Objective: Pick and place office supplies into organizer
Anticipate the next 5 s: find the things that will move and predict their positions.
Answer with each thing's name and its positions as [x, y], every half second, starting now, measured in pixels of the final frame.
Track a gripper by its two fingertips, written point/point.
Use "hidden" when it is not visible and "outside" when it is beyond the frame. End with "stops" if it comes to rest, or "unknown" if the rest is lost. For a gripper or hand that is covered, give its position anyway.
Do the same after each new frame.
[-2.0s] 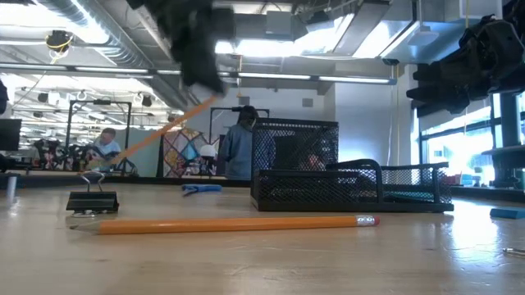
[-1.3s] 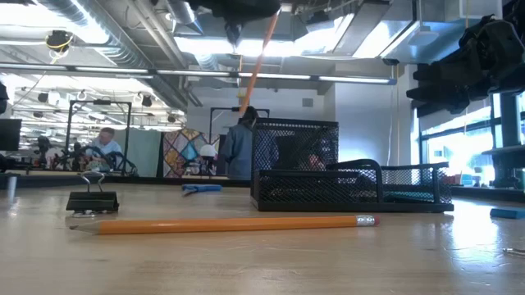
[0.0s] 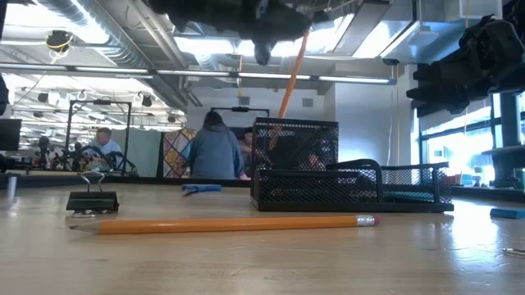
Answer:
orange pencil: [290, 88] [292, 114] [293, 141] [296, 149] stops
robot's left gripper: [311, 29]/[311, 28] [317, 74]/[317, 73] [318, 78]/[318, 74] [314, 56]/[313, 50] [264, 63]/[261, 55] [206, 98]/[198, 89] [143, 133]/[136, 127] [114, 176]/[107, 176] [98, 179]/[91, 180] [101, 183]/[98, 184] [101, 176]/[100, 177]

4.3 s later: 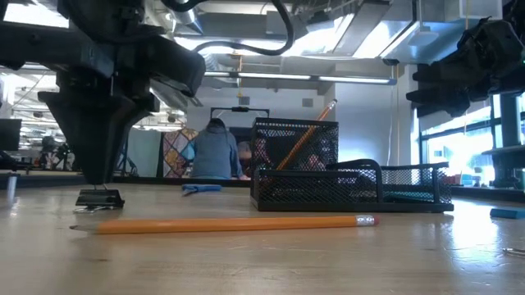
black binder clip: [99, 197] [99, 197] [98, 192] [141, 157] [267, 107] [299, 111] [286, 145] [284, 153] [280, 157] [274, 171] [273, 185]
robot's left gripper: [105, 179]/[99, 181] [94, 189]/[92, 189] [105, 172]/[105, 172] [147, 138]/[147, 138] [259, 92]/[259, 92] [288, 100]/[288, 100] [279, 133]/[279, 133] [275, 140]/[275, 140] [274, 141]/[274, 141] [265, 146]/[266, 146] [261, 147]/[261, 146]

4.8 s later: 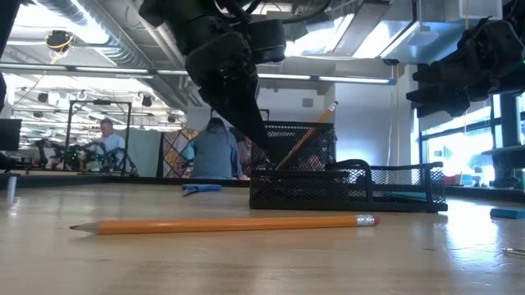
blue-handled scissors: [201, 189] [201, 189] [201, 189] [201, 189] [201, 189] [201, 189] [198, 189] [198, 182] [198, 174] [227, 101] [282, 55]
robot's left gripper: [265, 146]/[265, 146] [256, 145]/[254, 142] [191, 116]/[190, 112] [199, 137]/[204, 136] [213, 158]/[220, 155] [202, 174]/[212, 173] [192, 190]/[203, 191] [195, 194]/[199, 195] [200, 185]/[202, 186] [248, 93]/[250, 90] [307, 12]/[308, 6]

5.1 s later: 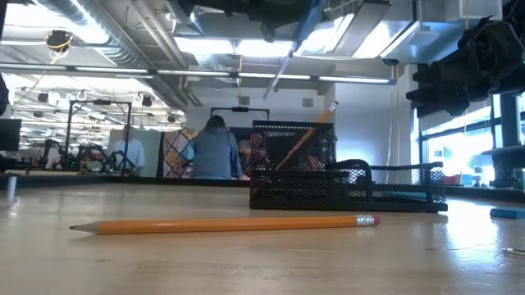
blue-handled scissors: [294, 48] [300, 70] [306, 92] [308, 90] [309, 81] [309, 72] [310, 75] [307, 82] [304, 89] [302, 100] [302, 114]
robot's left gripper: [317, 10]/[317, 5] [339, 47]/[339, 42] [336, 58]/[336, 54] [337, 29]/[336, 24] outside [331, 34]/[331, 30] [332, 35]/[332, 32] [330, 17]/[330, 13] [329, 42]/[329, 40] [327, 67]/[327, 65] [330, 98]/[331, 96]
robot's right gripper: [413, 80]/[407, 97] [413, 80]/[407, 97] [413, 80]/[407, 97] [413, 80]/[407, 97] [412, 82]/[406, 99] [412, 84]/[406, 100] [411, 85]/[406, 101] [411, 86]/[406, 101] [411, 88]/[405, 103] stops

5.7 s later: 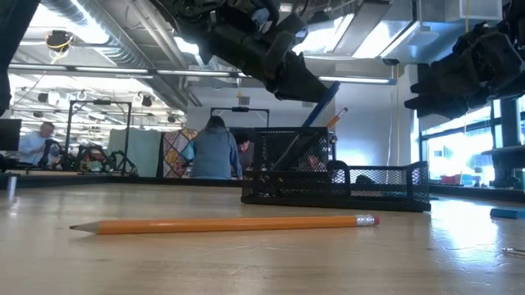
robot's left gripper: [329, 100]/[330, 97] [329, 100]/[330, 96] [323, 98]/[325, 94] [307, 105]/[308, 102] [283, 48]/[281, 37] [279, 19]/[271, 1] [286, 65]/[281, 41] [254, 133]/[248, 117] [190, 163]/[177, 153] [146, 219]/[125, 228] [136, 227]/[124, 233]

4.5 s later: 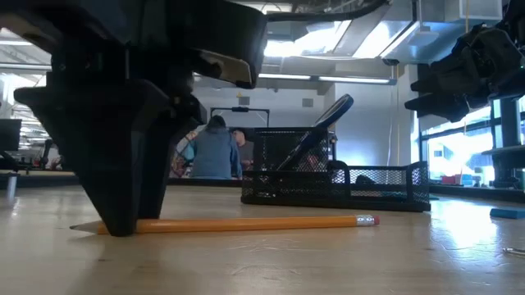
orange pencil: [225, 225] [231, 224] [226, 222] [177, 211] [127, 201] [117, 199] stops
robot's left gripper: [146, 219]/[125, 228] [136, 227]/[124, 233] [110, 226]/[109, 226] [73, 204]/[73, 204] [58, 192]/[57, 193] [64, 184]/[51, 192] [160, 159]/[155, 160] [213, 167]/[210, 168] [212, 167]/[209, 167] [206, 182]/[204, 184] [200, 197]/[198, 201]

